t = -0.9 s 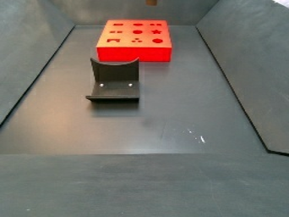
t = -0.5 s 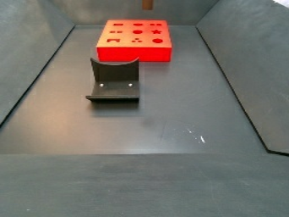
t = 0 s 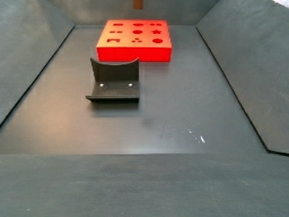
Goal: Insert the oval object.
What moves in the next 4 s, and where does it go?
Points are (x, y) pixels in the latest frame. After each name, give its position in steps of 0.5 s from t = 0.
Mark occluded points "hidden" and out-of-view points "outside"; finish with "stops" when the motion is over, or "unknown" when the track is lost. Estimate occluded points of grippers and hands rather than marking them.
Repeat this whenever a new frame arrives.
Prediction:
brown oval peg: (138, 4) (132, 5) (132, 6) (133, 7) (136, 10) (137, 12) stops

